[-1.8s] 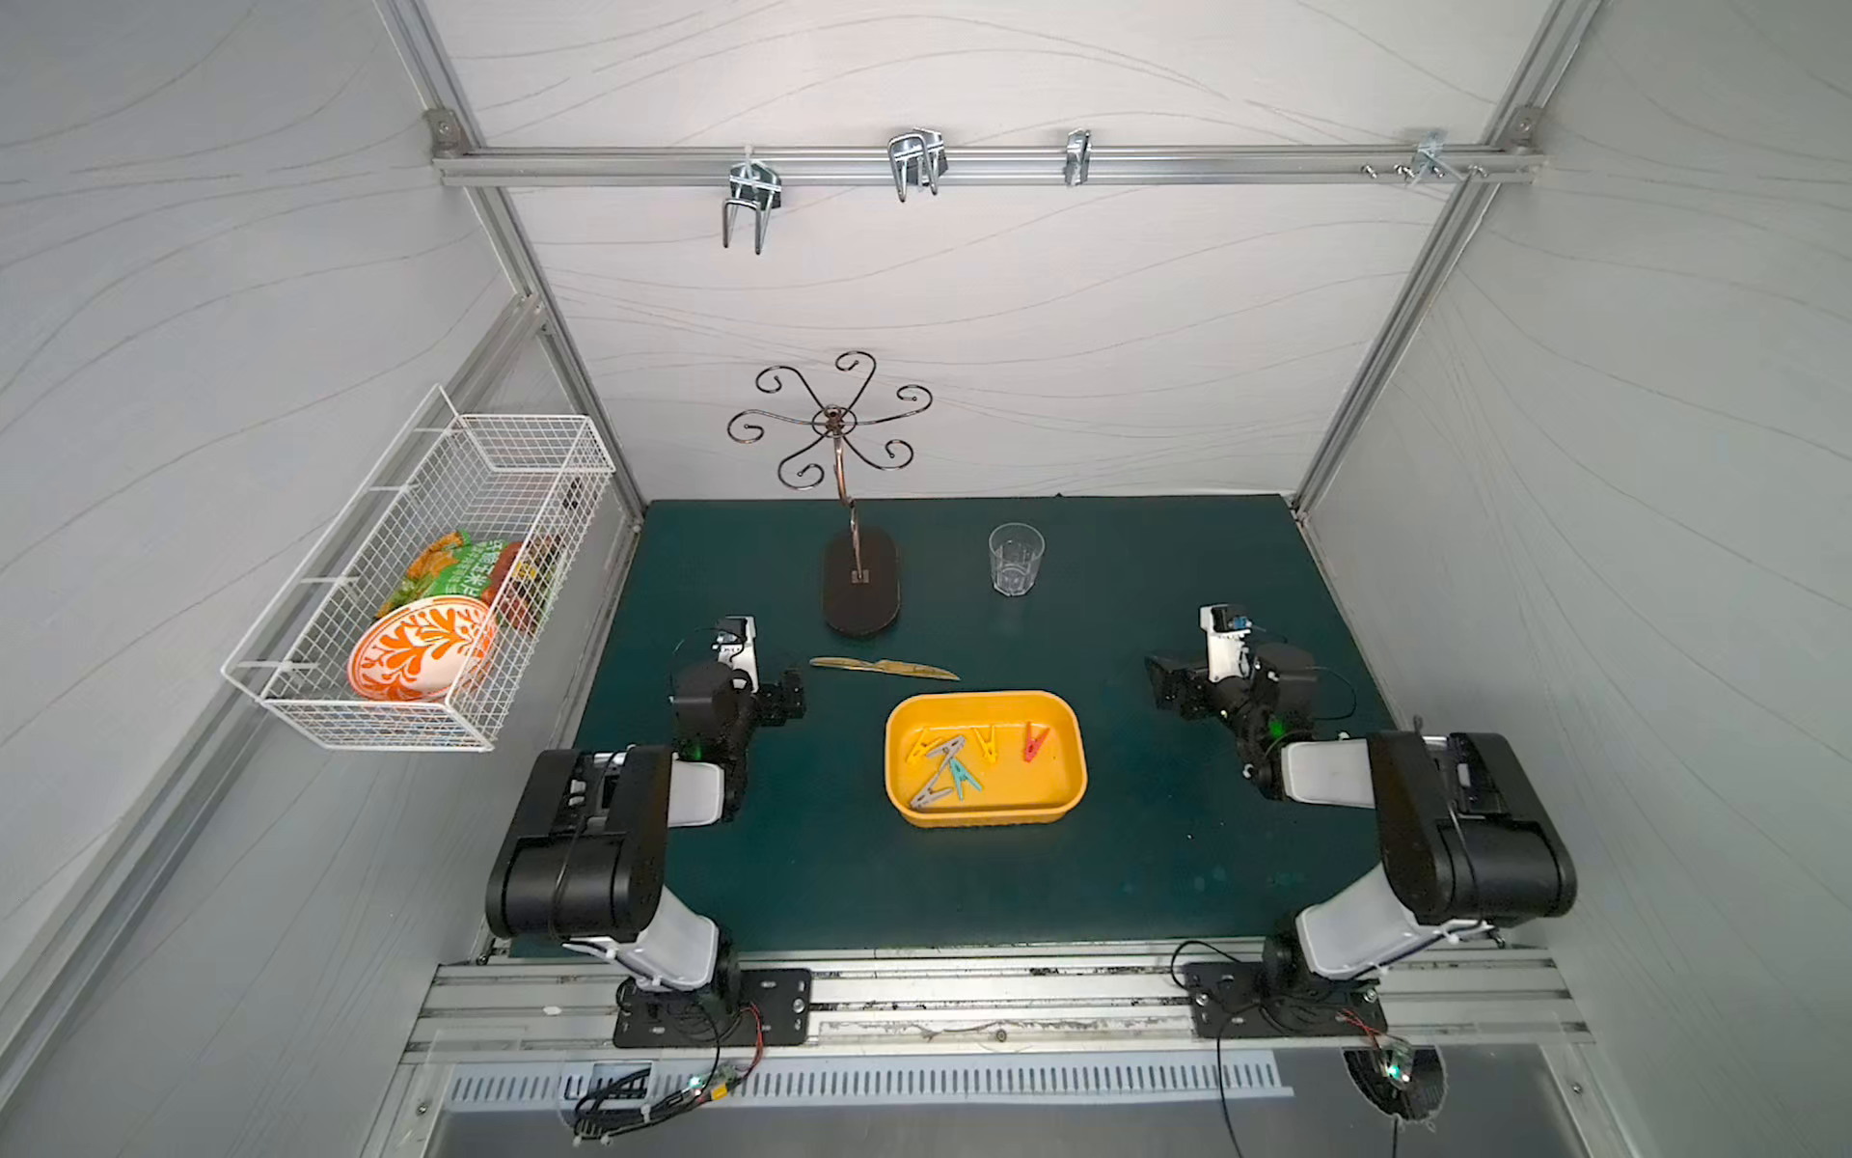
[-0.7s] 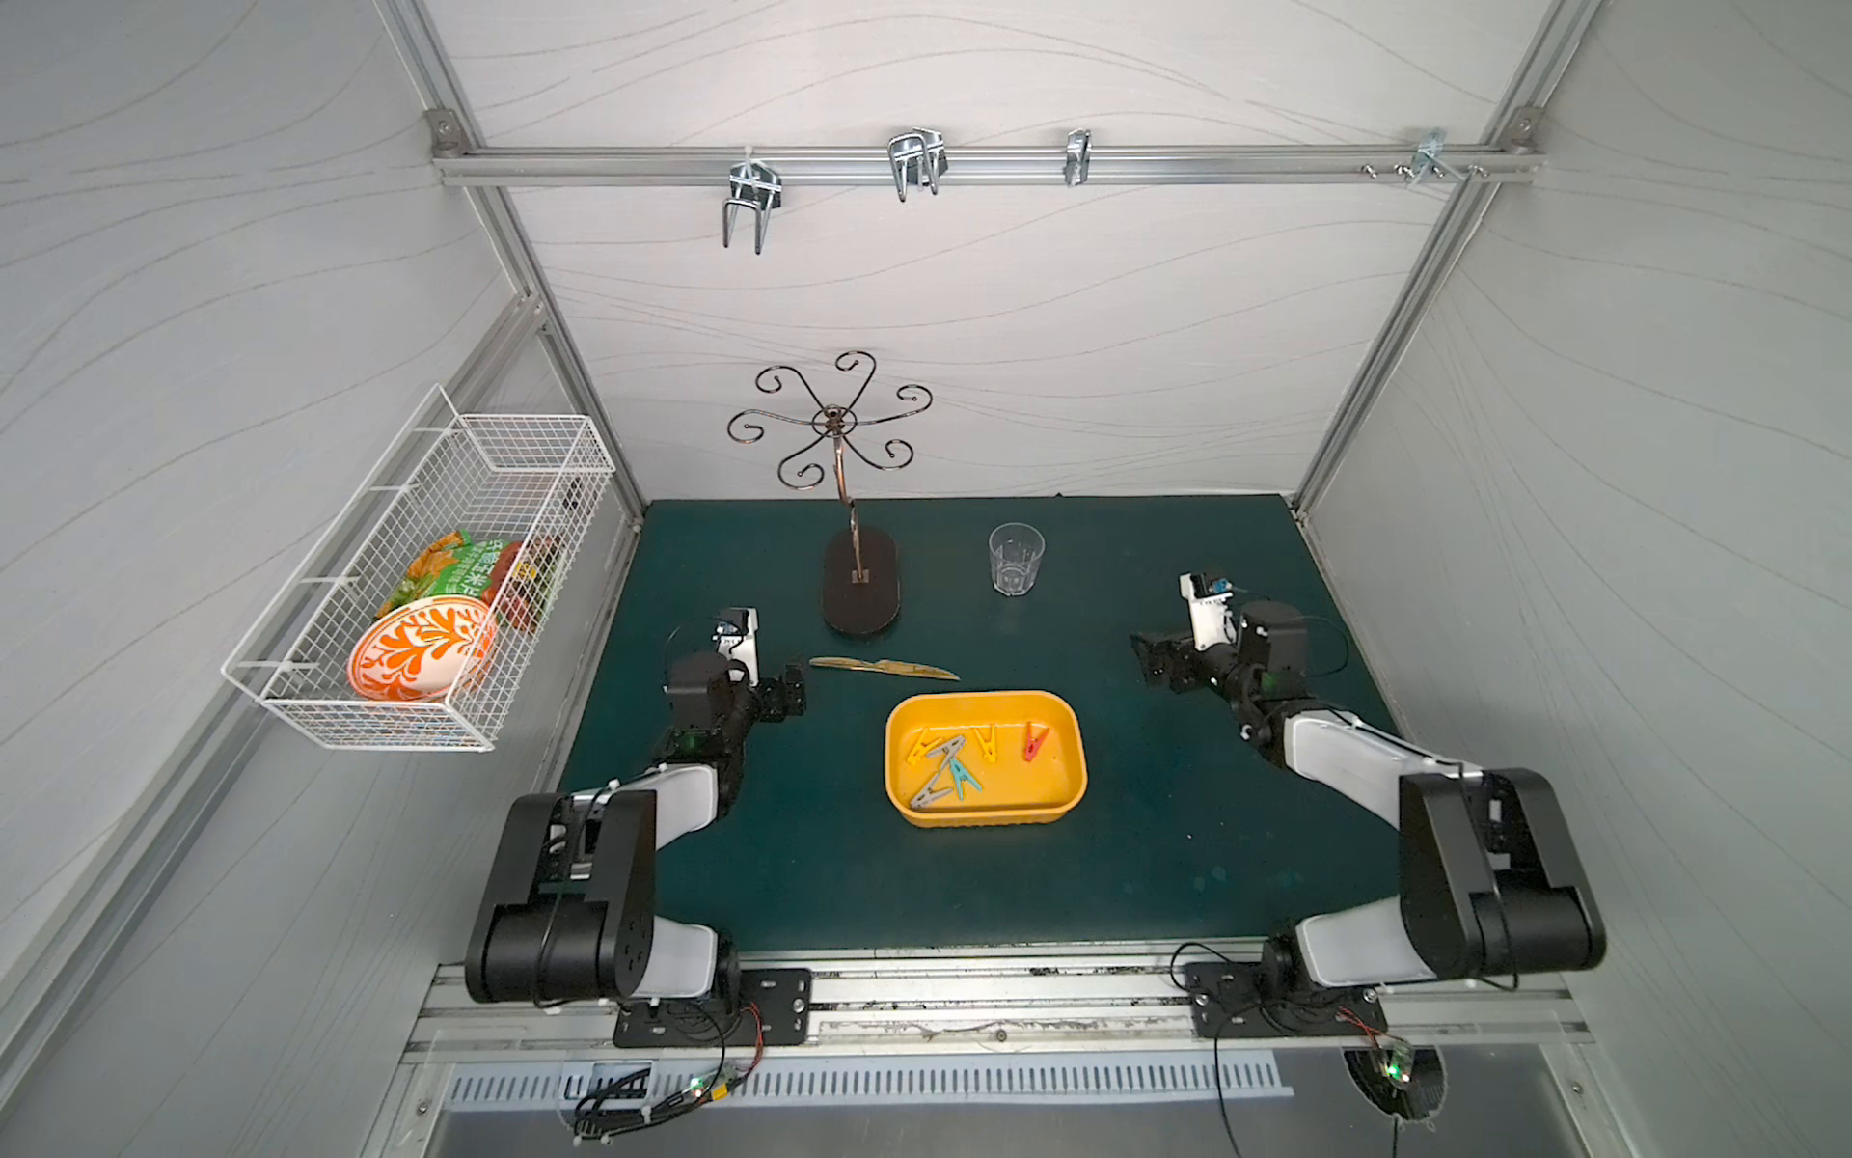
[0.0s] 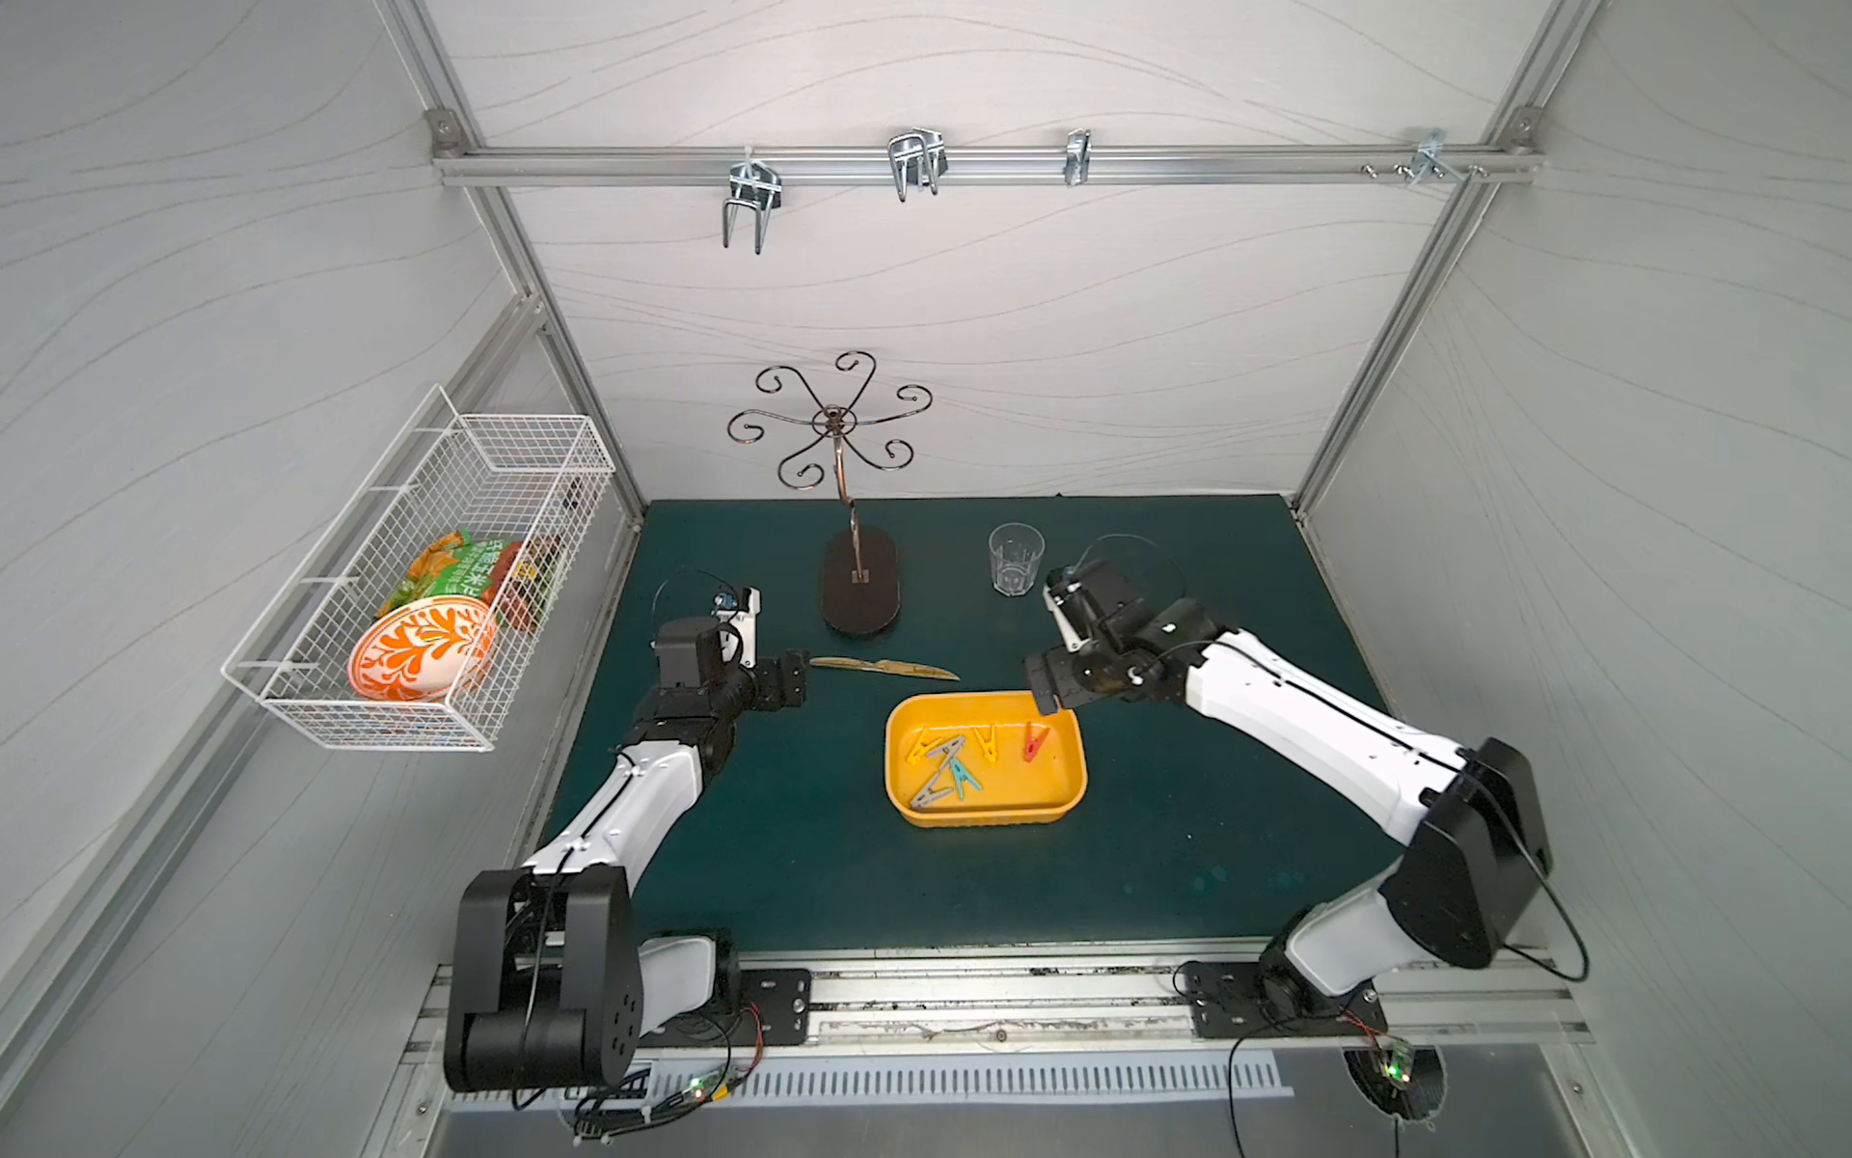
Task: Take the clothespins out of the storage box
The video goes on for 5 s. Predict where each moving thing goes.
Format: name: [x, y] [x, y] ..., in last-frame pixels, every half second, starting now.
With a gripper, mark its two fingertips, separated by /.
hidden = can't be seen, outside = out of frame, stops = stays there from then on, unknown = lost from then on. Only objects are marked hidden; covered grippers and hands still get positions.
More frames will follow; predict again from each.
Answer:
red clothespin: [1033, 741] [1033, 741] hidden hidden [1037, 748] [1042, 754] [1041, 758] hidden [1146, 718] [1169, 745] [1183, 758]
left gripper: [805, 698]/[805, 660] [802, 689]/[802, 649] [808, 697]/[808, 655] [813, 709]/[813, 666] [813, 714]/[813, 671] [813, 715]/[813, 675] [813, 715]/[813, 675] [817, 713]/[820, 671] [821, 712]/[831, 673] stops
right gripper: [1045, 712]/[1030, 666] [1034, 745]/[1011, 722] [1030, 760]/[1004, 756] [1030, 758]/[1003, 760] [1033, 751]/[1003, 755] [1040, 757]/[1010, 764] [1041, 765]/[1020, 774] [1048, 746]/[1036, 749] [1118, 719]/[1107, 719] [1174, 739]/[1162, 739] [1193, 742]/[1165, 736]

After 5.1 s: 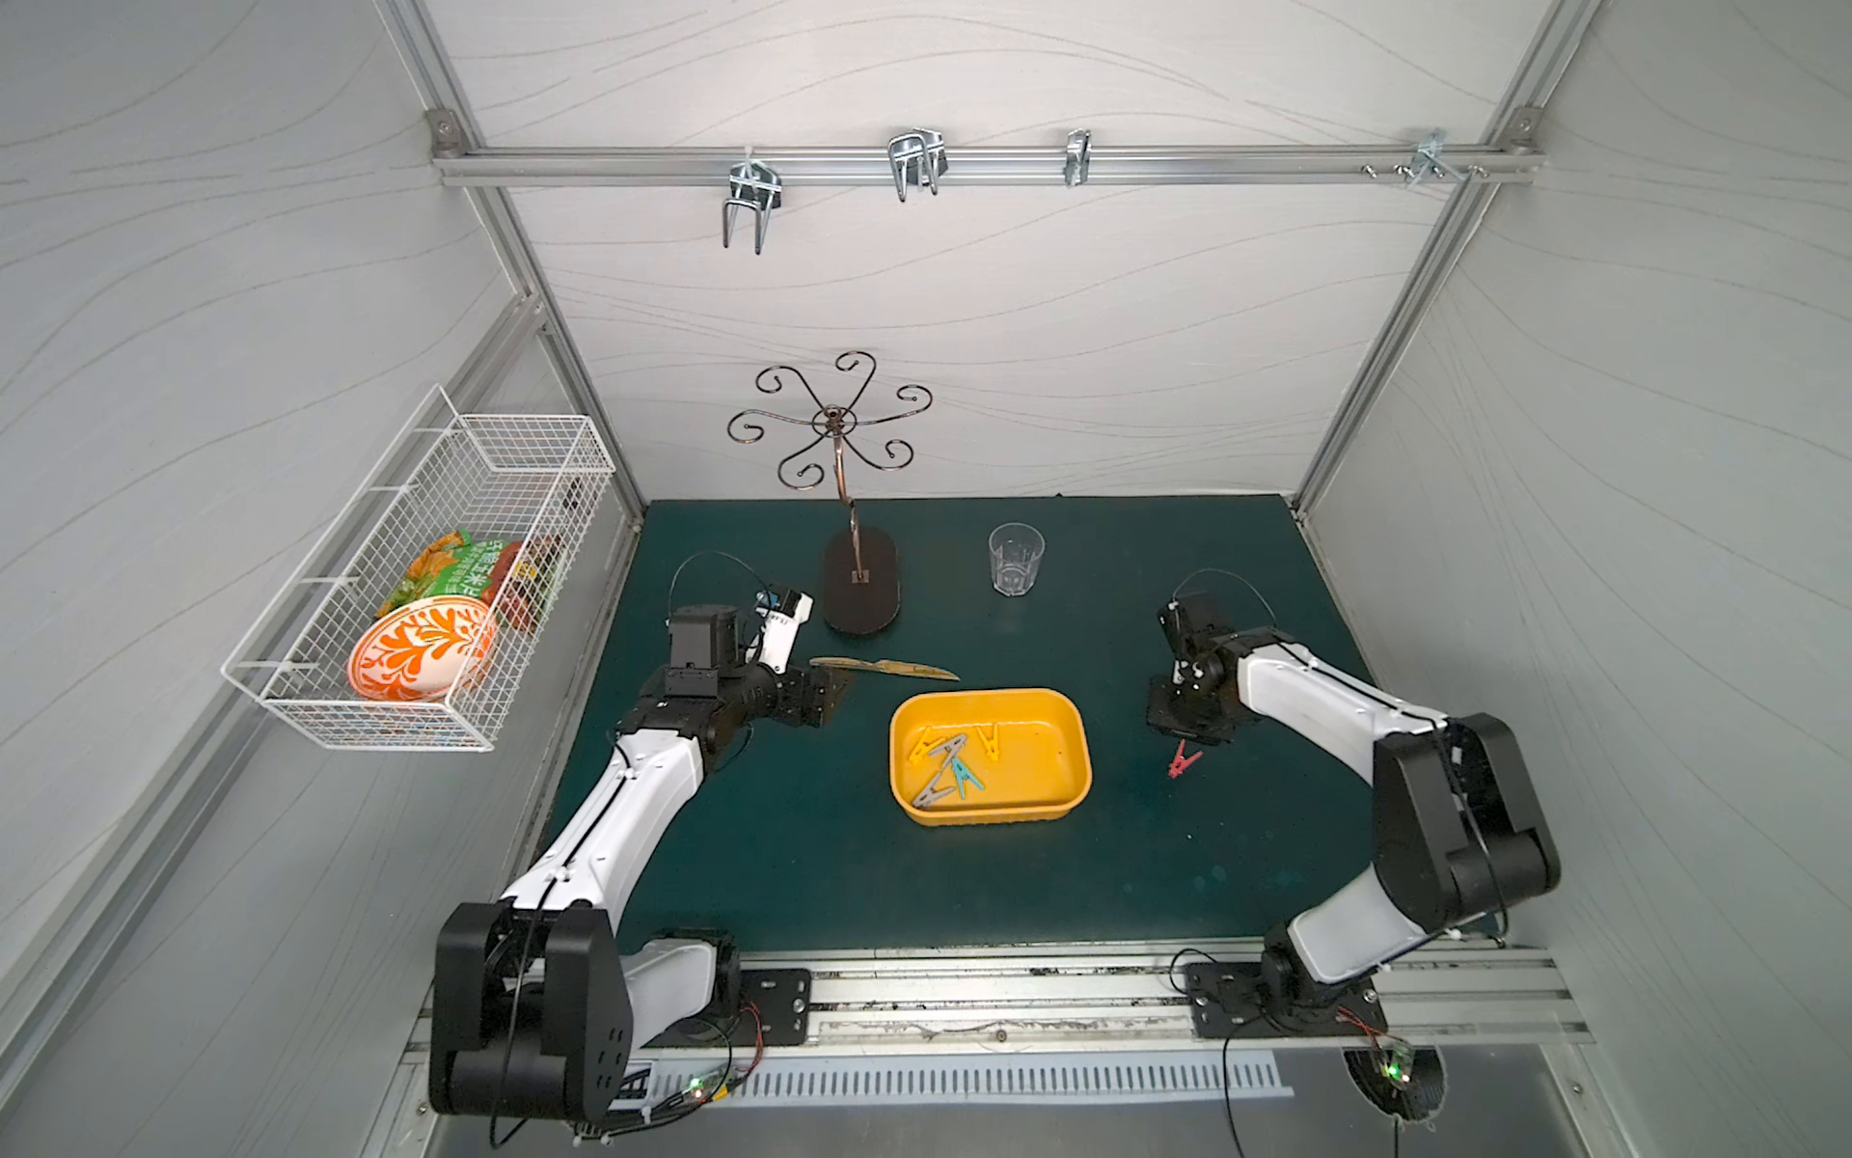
yellow clothespin: [990, 744] [990, 744] hidden hidden hidden hidden [1134, 712] [1141, 733] stops
left gripper: [830, 718]/[845, 677] [836, 721]/[854, 680] [839, 721]/[857, 680] [839, 721]/[857, 680] [839, 721]/[857, 680] [839, 723]/[859, 682] [848, 732]/[868, 694] [891, 740]/[882, 693] [908, 747]/[890, 696] stops
right gripper: [1195, 738]/[1160, 730] [1062, 712]/[1039, 709] [1007, 756]/[984, 758] [1003, 749]/[980, 752] [996, 749]/[980, 752] [1011, 726]/[999, 727] [1106, 709]/[1094, 709] [1146, 728]/[1134, 728] [1155, 729]/[1133, 727] [1090, 720]/[1070, 709] [1003, 764]/[980, 746]

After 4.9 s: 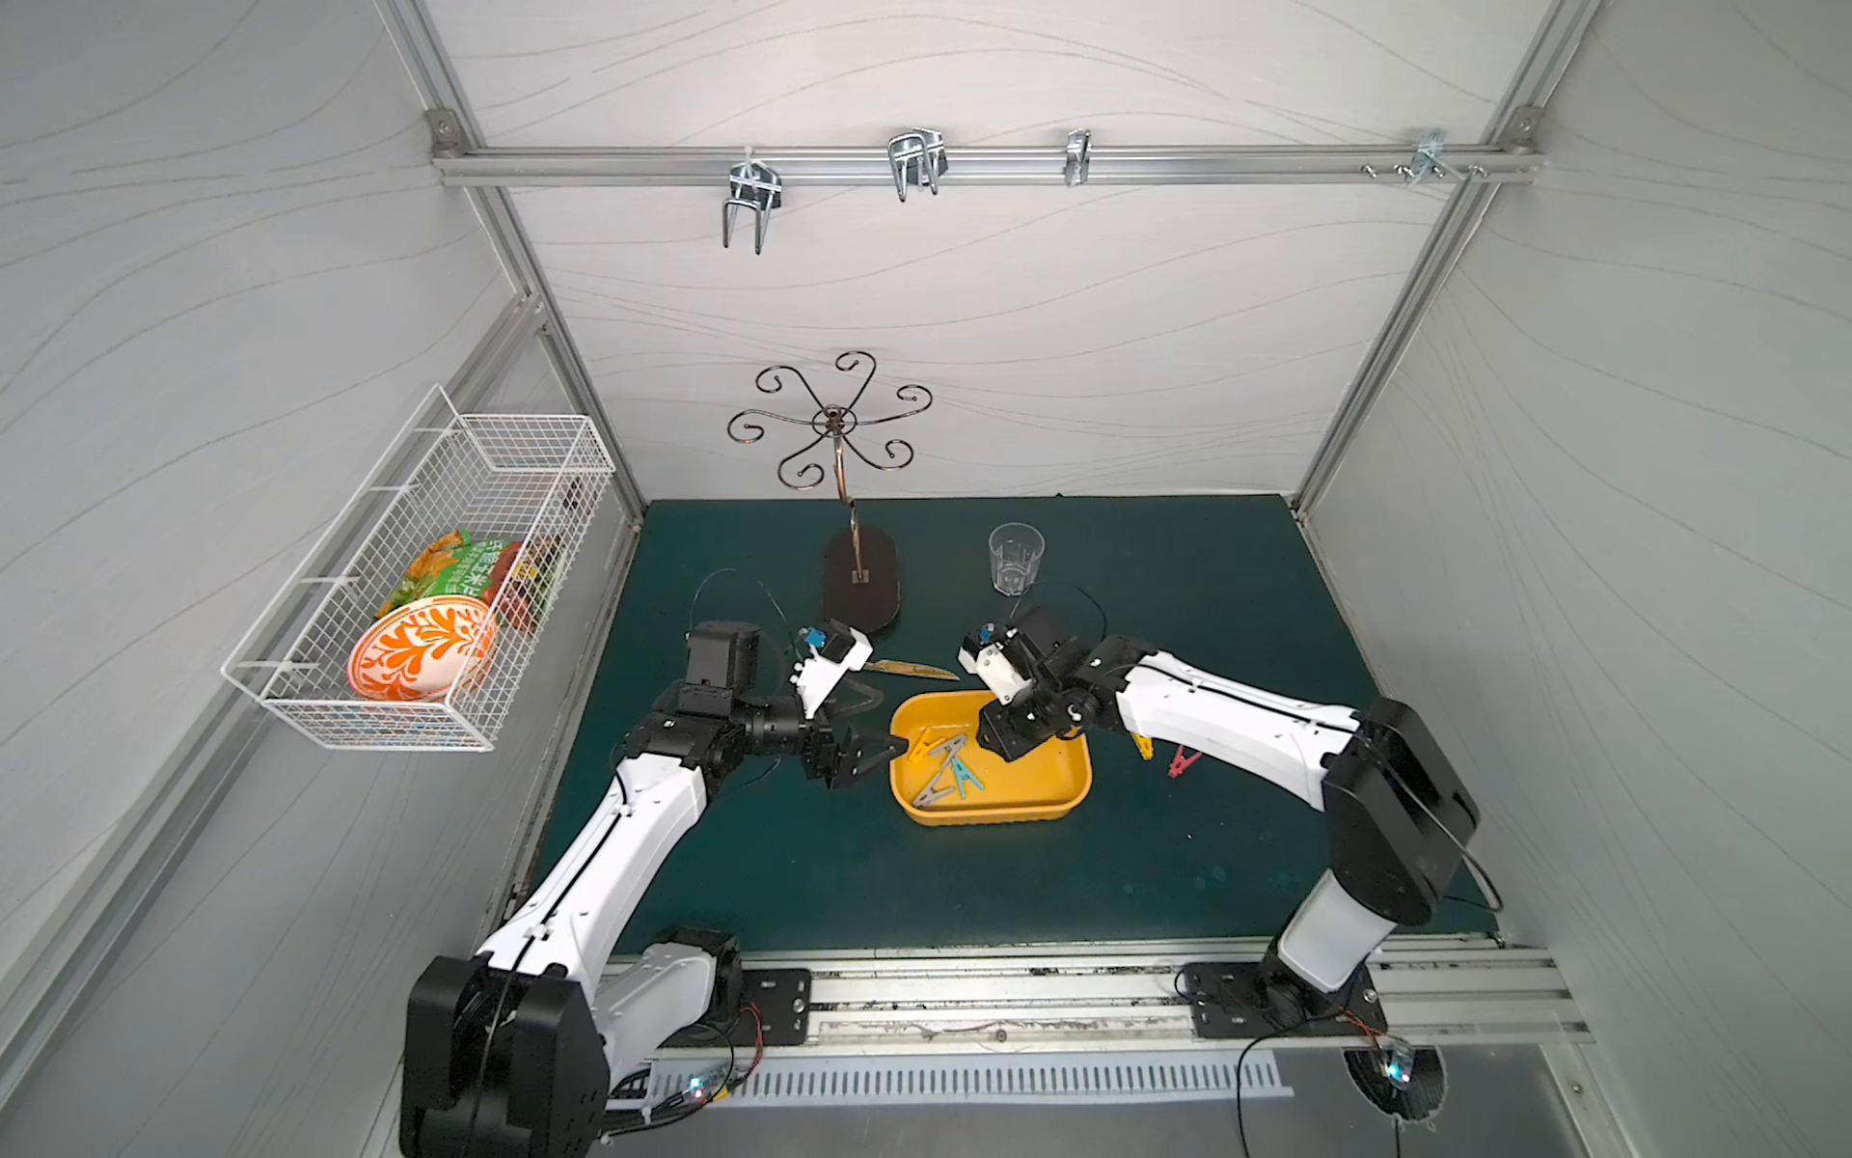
teal clothespin: [964, 776] hidden hidden hidden hidden hidden hidden [1126, 758] stops
right gripper: [1007, 758]/[984, 741] [978, 796]/[955, 776] [974, 792]/[959, 778] [986, 785]/[975, 775] [1048, 740]/[1036, 734] [1118, 747]/[1107, 744] [1131, 764]/[1120, 761] [1112, 745]/[1086, 737] [998, 750]/[975, 732] [965, 768]/[944, 748] [947, 778]/[931, 763]

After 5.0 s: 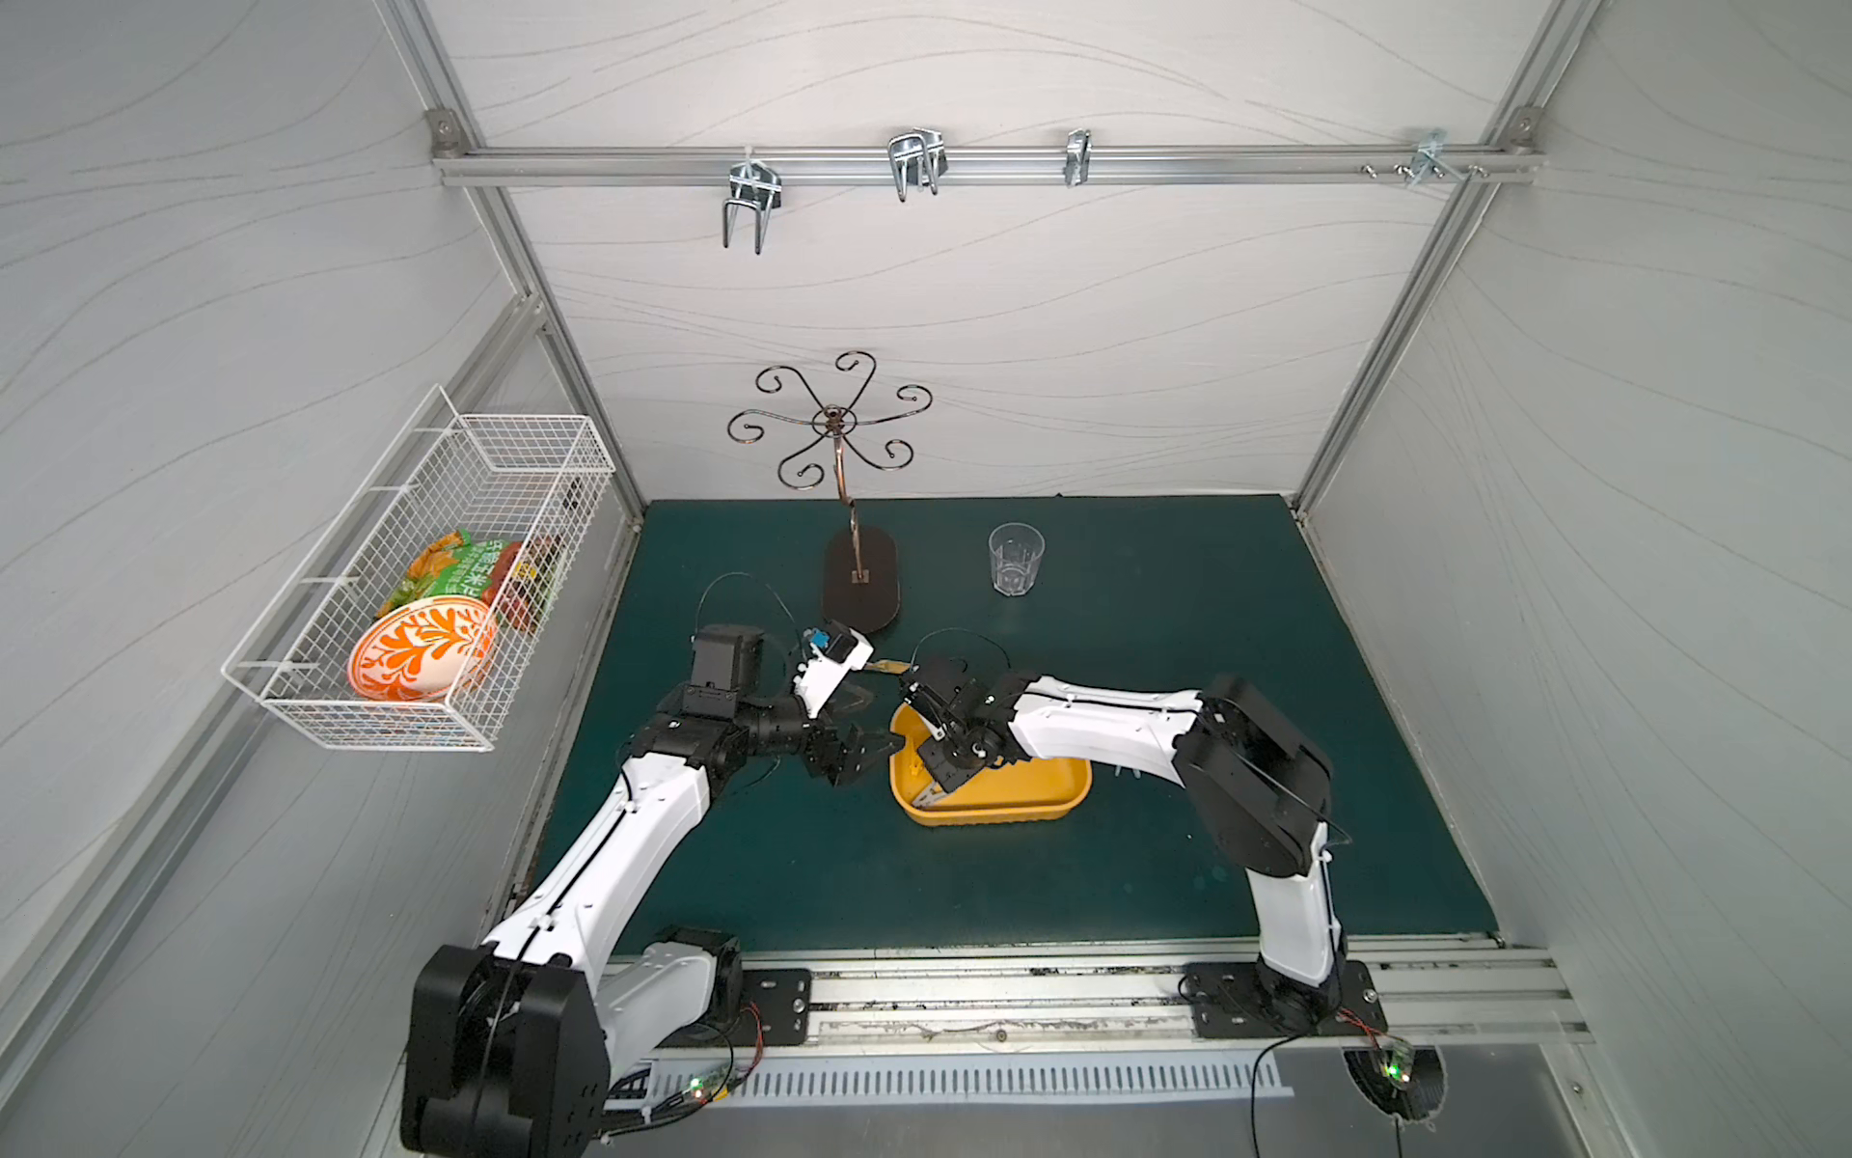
right gripper: [946, 779]/[932, 764] [949, 776]/[937, 767] [1036, 730]/[1024, 724] [1099, 727]/[1087, 724] [1120, 731]/[1108, 728] [1108, 729]/[1085, 720] [1041, 734]/[1017, 714] [973, 785]/[948, 762] [941, 810]/[915, 787] [946, 803]/[925, 783] [965, 776]/[950, 762]

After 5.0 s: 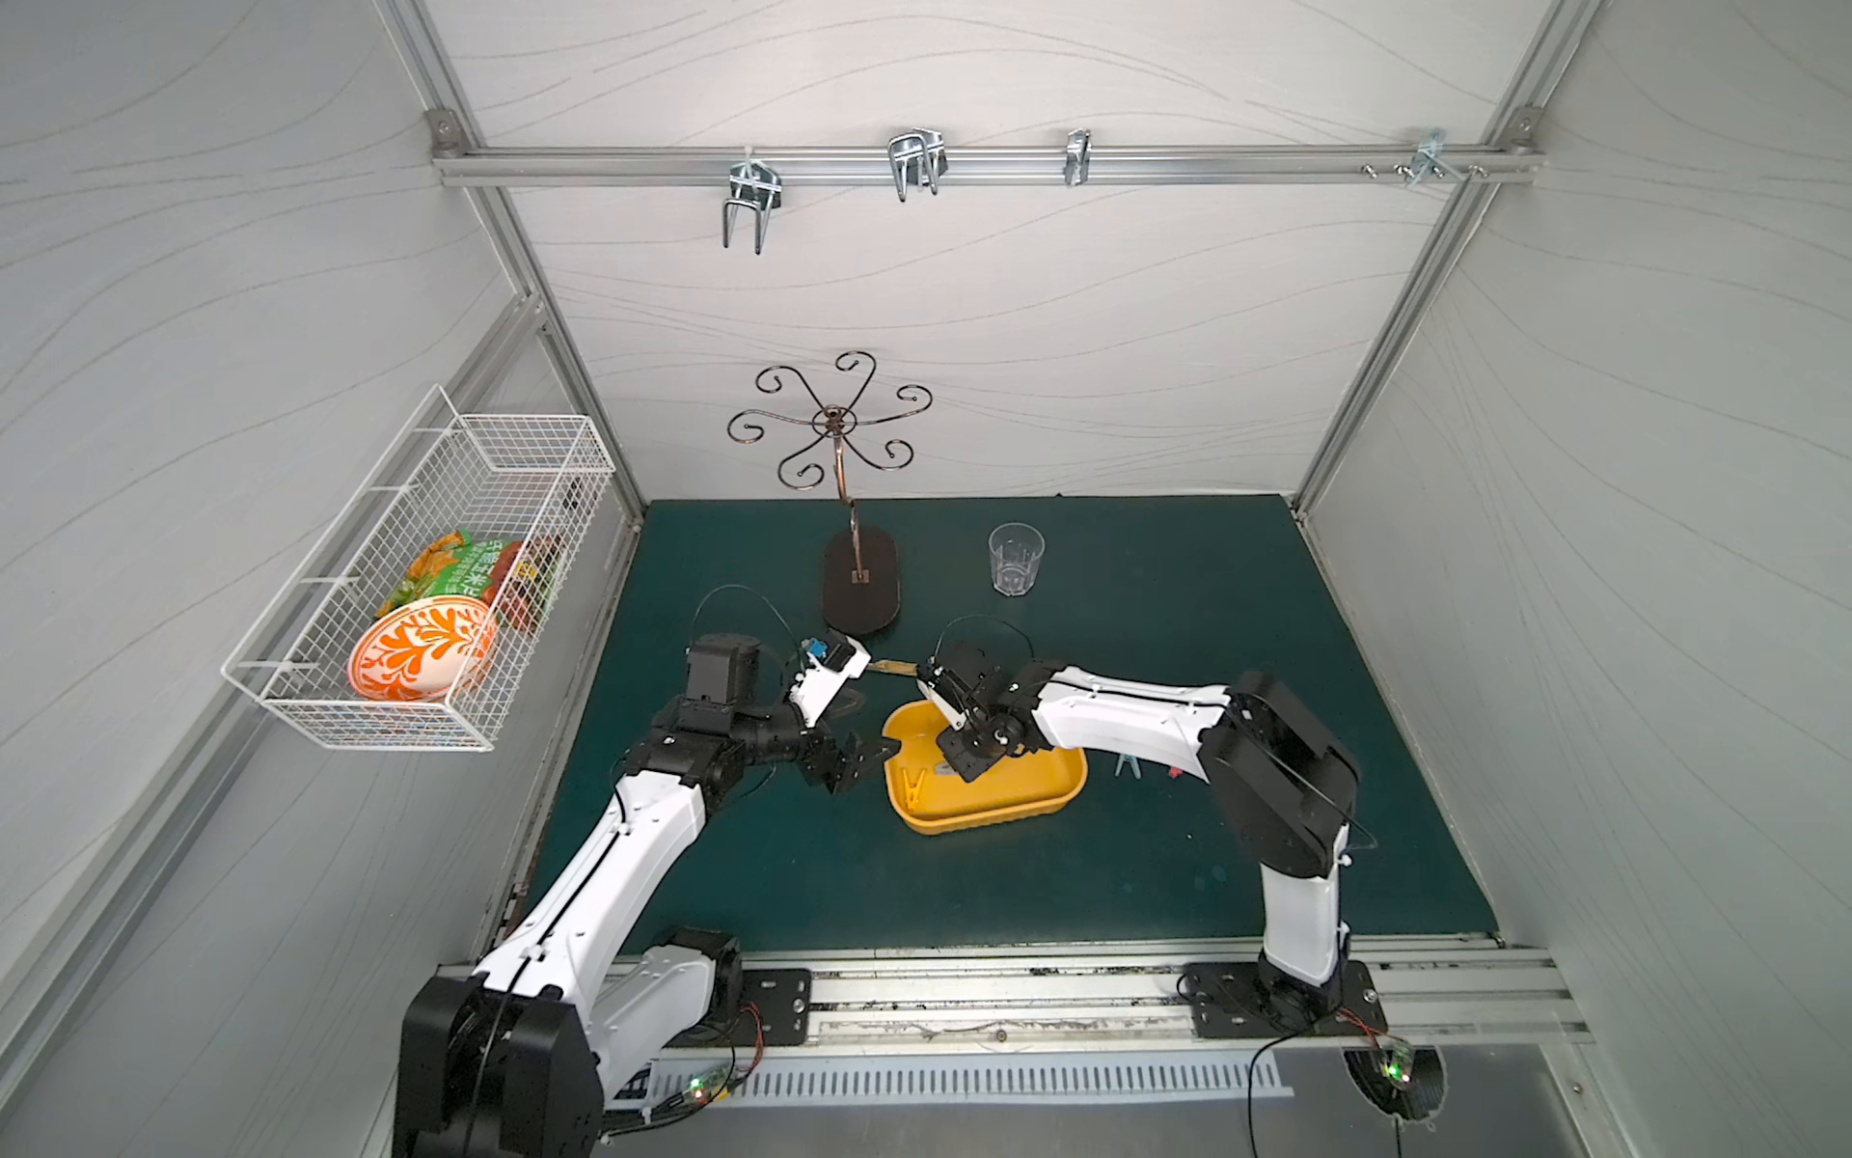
grey clothespin: [952, 767] [955, 770] [958, 770] hidden hidden hidden hidden hidden hidden [1100, 692] [1100, 692]
yellow clothespin: [912, 776] [912, 776] [912, 776] [912, 776] [912, 776] [927, 762] [964, 723] [1001, 720] stops
right gripper: [964, 776]/[949, 761] [977, 784]/[955, 764] [987, 796]/[961, 773] [979, 785]/[968, 774] [1000, 774]/[988, 762] [1050, 730]/[1038, 721] [1077, 705]/[1066, 697] [1100, 683]/[1088, 677] [1105, 691]/[1094, 686] [1112, 688]/[1092, 680] [1047, 721]/[1027, 699]

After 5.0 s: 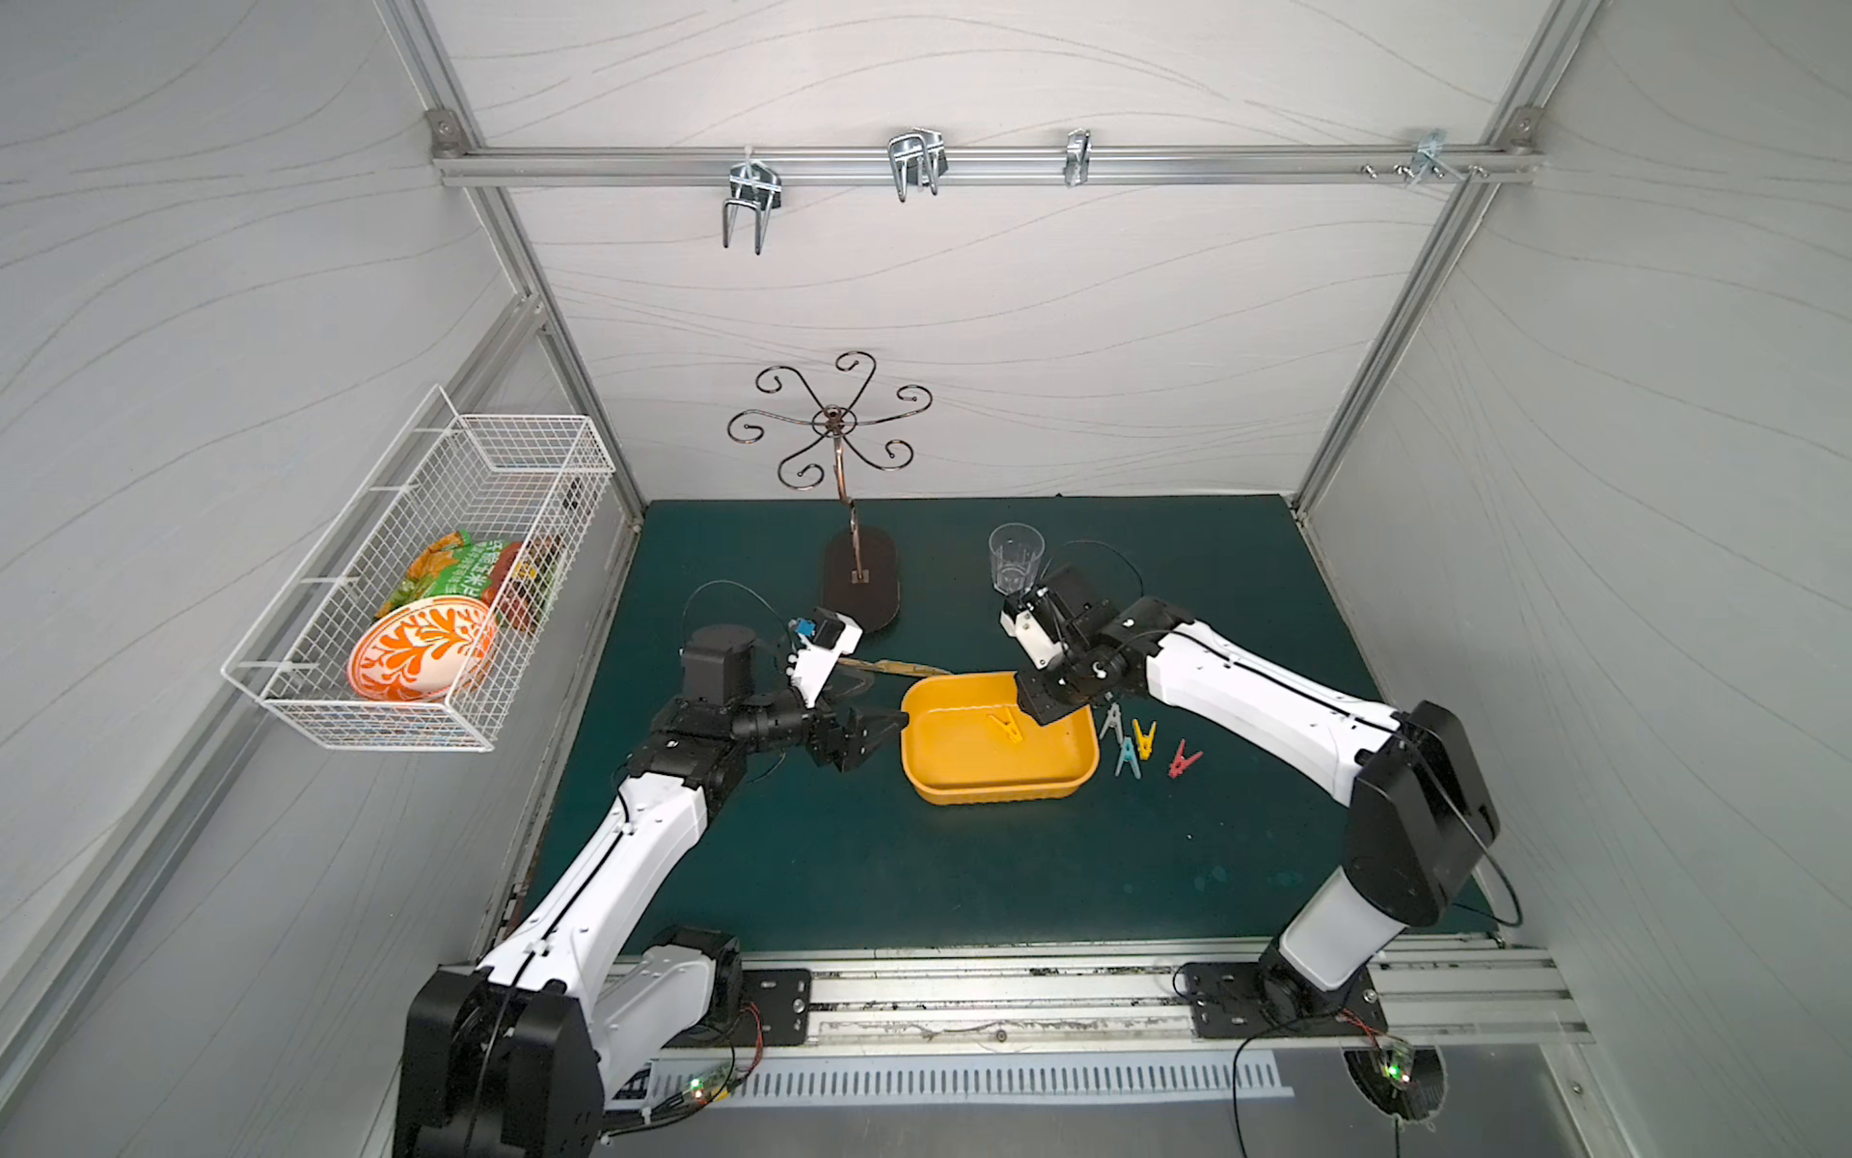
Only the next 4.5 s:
yellow clothespin: [1007, 724] hidden hidden hidden hidden hidden hidden [1131, 692] stops
left gripper: [909, 718]/[877, 677] [862, 732]/[885, 692] [857, 732]/[877, 695] [857, 732]/[877, 695] [857, 732]/[877, 695] [853, 736]/[873, 699] [849, 740]/[867, 703] [838, 722]/[856, 677] [816, 690]/[816, 649] [803, 706]/[800, 671]
right gripper: [1042, 724]/[1022, 701] [1016, 750]/[992, 727] [1010, 753]/[998, 741] [1021, 753]/[1009, 741] [1082, 702]/[1071, 695] [1123, 687]/[1111, 681] [1138, 700]/[1119, 692] [1153, 670]/[1142, 639] [1182, 663]/[1179, 628] [1184, 681]/[1178, 646]

